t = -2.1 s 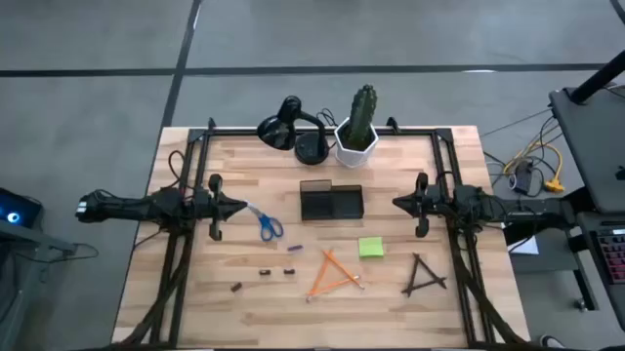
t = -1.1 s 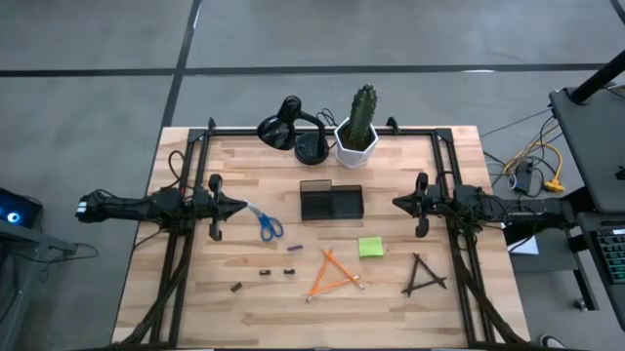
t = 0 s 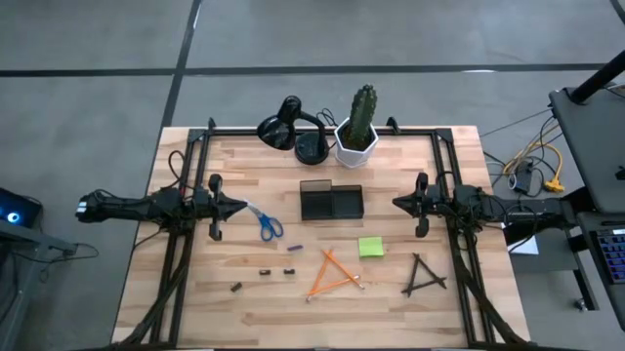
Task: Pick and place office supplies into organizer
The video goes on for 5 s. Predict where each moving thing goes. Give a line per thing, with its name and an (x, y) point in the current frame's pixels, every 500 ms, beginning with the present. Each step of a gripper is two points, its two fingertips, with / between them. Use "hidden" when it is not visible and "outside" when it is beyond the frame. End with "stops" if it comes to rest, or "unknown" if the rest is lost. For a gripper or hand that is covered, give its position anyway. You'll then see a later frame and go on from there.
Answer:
robot's left gripper: (248, 206)/(248, 206) (248, 206)/(248, 206) (248, 206)/(248, 206) (248, 206)/(248, 206) (237, 191)/(237, 191) (234, 180)/(234, 180) (234, 176)/(232, 182) (245, 179)/(244, 188) (243, 170)/(240, 179) stops
robot's right gripper: (391, 201)/(391, 201) (391, 201)/(391, 201) (391, 201)/(391, 201) (391, 201)/(391, 201) (397, 185)/(397, 185) (398, 180)/(398, 180) (399, 180)/(399, 176) (387, 192)/(388, 182) (380, 227)/(378, 215) (378, 257)/(376, 244) (376, 265)/(374, 252)

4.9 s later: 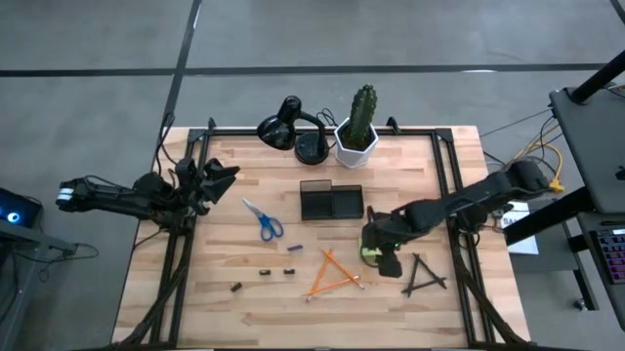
green sticky note pad: (370, 247) (370, 247) (370, 247) (370, 247) (370, 247) (370, 246) (370, 246) (368, 244) (363, 241) (356, 233) hidden
robot's right gripper: (376, 263)/(374, 250) (371, 265)/(369, 252) (370, 263)/(369, 250) (370, 262)/(369, 250) (370, 259)/(369, 254) (370, 256)/(370, 256) (369, 258)/(369, 258) (365, 256)/(365, 256) (354, 256)/(354, 256) (349, 244)/(349, 244) (345, 225)/(345, 225)

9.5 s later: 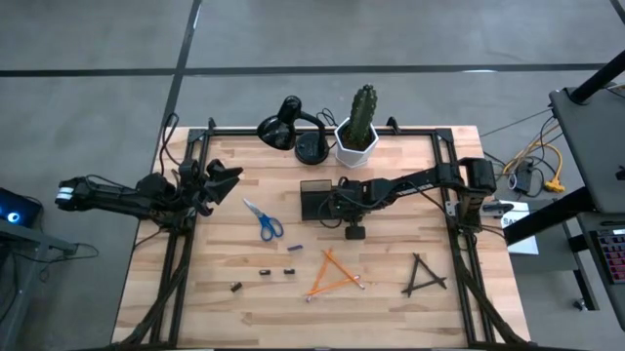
robot's right gripper: (345, 215)/(345, 215) (345, 215)/(345, 214) (346, 218)/(345, 211) (346, 218)/(346, 208) (346, 214)/(347, 204) (350, 210)/(352, 199) (362, 210)/(368, 202) (363, 226)/(370, 220) (344, 242)/(351, 235) (340, 259)/(347, 252) (336, 265)/(343, 258)

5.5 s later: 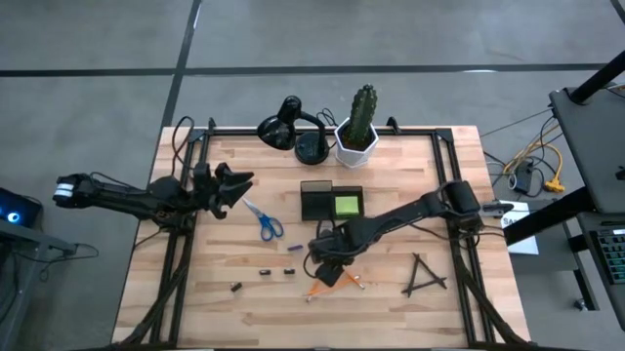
orange pencil: (343, 269) (343, 269) (343, 269) (343, 269) (344, 268) (344, 267) (343, 262) (329, 250) (319, 229) (311, 203) (307, 187)
robot's right gripper: (334, 269)/(340, 261) (333, 270)/(340, 262) (336, 270)/(341, 263) (338, 269)/(341, 265) (340, 268)/(341, 267) (341, 268)/(341, 268) (340, 264)/(340, 263) (322, 252)/(322, 251) (316, 230)/(316, 229) (308, 204)/(308, 204) (305, 186)/(305, 186)

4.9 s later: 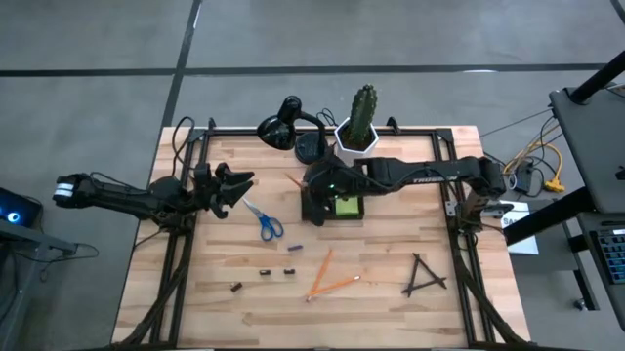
orange pencil: (307, 190) (310, 176) (314, 169) (318, 161) (315, 159) (312, 166) (312, 173) (308, 173) (304, 174) (303, 177) (303, 179)
robot's right gripper: (304, 190)/(304, 190) (306, 178)/(306, 177) (311, 169)/(311, 168) (316, 163)/(316, 163) (310, 157)/(310, 157) (308, 165)/(309, 164) (311, 175)/(311, 175) (308, 169)/(308, 169) (298, 175)/(298, 174) (298, 179)/(298, 179) (298, 180)/(299, 180)

